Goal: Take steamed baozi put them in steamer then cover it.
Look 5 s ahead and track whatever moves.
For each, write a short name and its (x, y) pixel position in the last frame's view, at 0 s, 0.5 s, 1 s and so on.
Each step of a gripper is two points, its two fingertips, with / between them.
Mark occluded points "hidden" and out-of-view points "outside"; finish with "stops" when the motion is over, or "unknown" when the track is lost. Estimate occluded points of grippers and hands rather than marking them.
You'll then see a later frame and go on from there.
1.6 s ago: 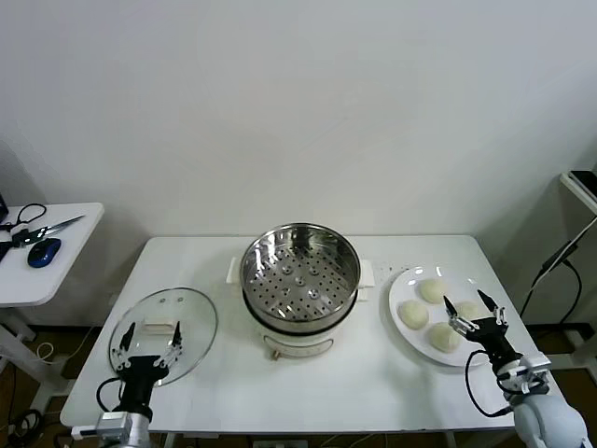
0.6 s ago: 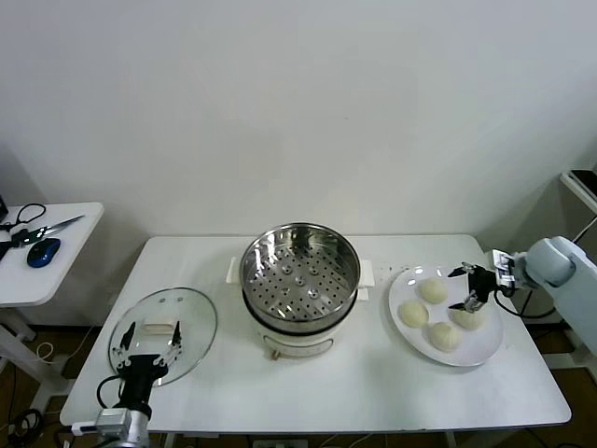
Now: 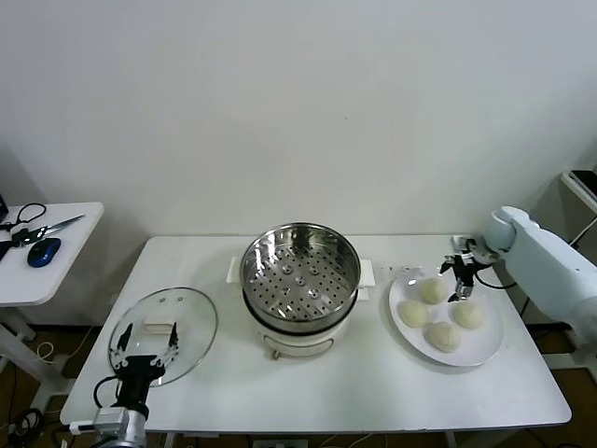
white baozi: (432, 290) (431, 291) (431, 291) (430, 290) (402, 251) (374, 211) (339, 231) (304, 252) (302, 258) stops
robot's left gripper: (131, 323)/(174, 322) (128, 325)/(171, 323) (127, 324)/(170, 322) (127, 326)/(170, 324) (125, 328)/(169, 326) (130, 331)/(174, 330) (128, 331)/(172, 330) (126, 335)/(170, 334) (127, 337)/(170, 336) (129, 335)/(173, 334) (132, 333)/(176, 333)
robot's right gripper: (442, 277)/(449, 305) (433, 279)/(441, 307) (431, 282)/(439, 307) (434, 282)/(442, 305) (414, 242)/(428, 264) (350, 205)/(374, 223) (301, 231)/(330, 238) (292, 256)/(320, 259) (289, 259)/(321, 262) (305, 229)/(338, 240) (386, 235)/(403, 266)

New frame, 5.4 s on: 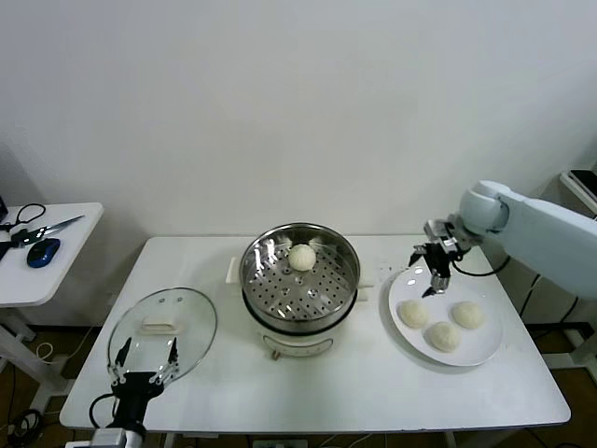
white baozi: (413, 314) (413, 314) (413, 314) (411, 312) (407, 285) (374, 244) (309, 231) (280, 260) (274, 280) stops
robot's right gripper: (417, 277)/(428, 309) (422, 299)/(430, 329) (414, 303)/(421, 332) (414, 304)/(420, 329) (412, 274)/(418, 298) (371, 211)/(376, 236) (302, 218)/(308, 244) (278, 255)/(285, 281) (274, 270)/(282, 298) (287, 254)/(297, 285) (364, 245)/(374, 278)

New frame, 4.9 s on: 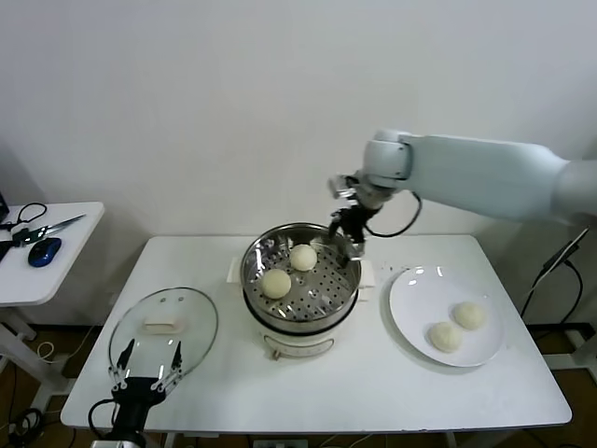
white baozi: (444, 337) (444, 337) (444, 337) (444, 337) (438, 318) (429, 287) (401, 244) (344, 257) (307, 288) (305, 308) (305, 308)
robot's right gripper: (346, 240)/(357, 272) (416, 281)/(427, 315) (441, 315)/(452, 348) (444, 323)/(455, 355) (441, 323)/(451, 351) (432, 300)/(445, 325) (385, 232)/(411, 249) (309, 250)/(340, 255) (292, 301)/(324, 300) (287, 311)/(324, 308) (300, 269)/(336, 275)

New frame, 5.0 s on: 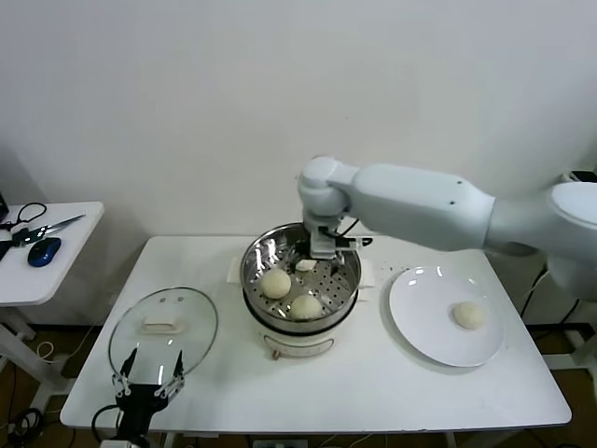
white baozi: (468, 315) (468, 315) (468, 315) (468, 315) (467, 315) (465, 315) (465, 304) (426, 243) (367, 239) (331, 244) (330, 263)
robot's left gripper: (137, 347)/(181, 349) (139, 344)/(183, 346) (133, 345)/(178, 347) (133, 350)/(178, 352) (133, 353)/(177, 354) (134, 353)/(179, 355) (134, 355)/(179, 357) (143, 350)/(188, 353) (154, 343)/(198, 349) stops
robot's right gripper: (300, 269)/(336, 275) (385, 235)/(406, 264) (453, 275)/(468, 306) (471, 300)/(482, 331) (465, 302)/(475, 332) (464, 304)/(474, 331) (463, 295)/(472, 319) (422, 232)/(430, 257) (356, 213)/(363, 238) (323, 240)/(331, 265) (326, 265)/(333, 290)

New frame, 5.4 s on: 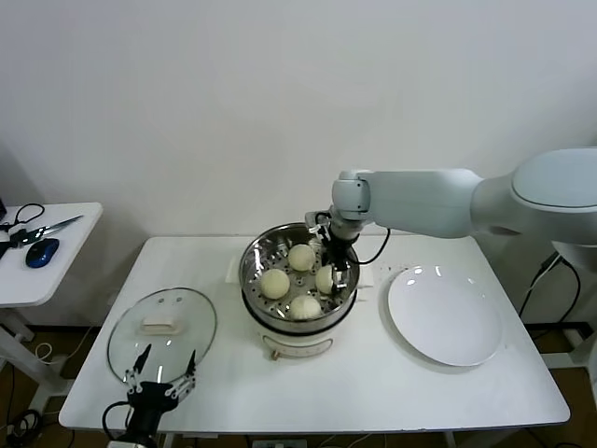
glass lid with white handle: (163, 336) (163, 336) (163, 336) (163, 336) (163, 336) (163, 336) (163, 336) (163, 336) (163, 336) (156, 335) (151, 309)
robot's left gripper: (151, 344)/(194, 349) (150, 340)/(193, 345) (151, 336)/(194, 342) (143, 325)/(187, 332) (143, 311)/(174, 332) (156, 311)/(164, 337) (156, 302)/(161, 326) (156, 291)/(161, 314) (160, 298)/(163, 310) (159, 300)/(159, 302) (134, 277)/(135, 279)
robot's right gripper: (326, 265)/(335, 295) (327, 238)/(335, 269) (337, 198)/(330, 232) (377, 189)/(354, 214) (422, 221)/(391, 237) (455, 263)/(423, 274) (465, 279)/(433, 290) (463, 286)/(431, 297) (460, 289)/(428, 301) (462, 287)/(430, 299) (468, 282)/(436, 294)

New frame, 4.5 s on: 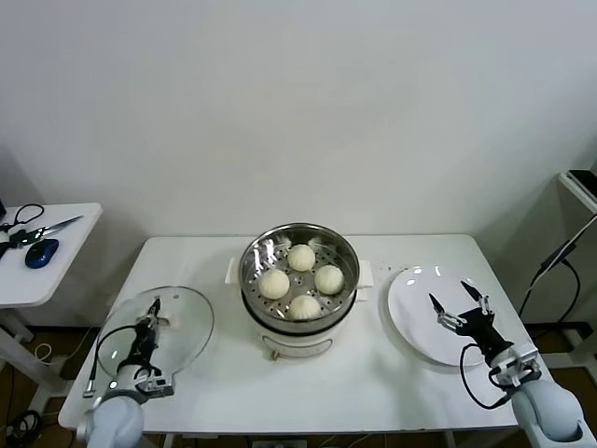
glass lid with white handle: (156, 335) (151, 309) (162, 283) (238, 264) (288, 268) (302, 273) stops
robot's left gripper: (159, 300)/(159, 302) (134, 277)/(135, 279) (157, 241)/(158, 244) (237, 223)/(238, 226) (298, 226)/(298, 229) (305, 233)/(305, 236) (298, 232)/(298, 235) (297, 234)/(297, 237) (297, 236)/(297, 238) (287, 232)/(289, 248) (254, 233)/(266, 261)
robot's right gripper: (462, 287)/(430, 299) (468, 282)/(436, 294) (469, 279)/(437, 291) (481, 285)/(449, 297) (486, 291)/(454, 302) (482, 289)/(450, 301) (481, 291)/(449, 303) (481, 290)/(449, 302) (479, 291)/(448, 304) (480, 289)/(448, 301) (484, 287)/(451, 298)

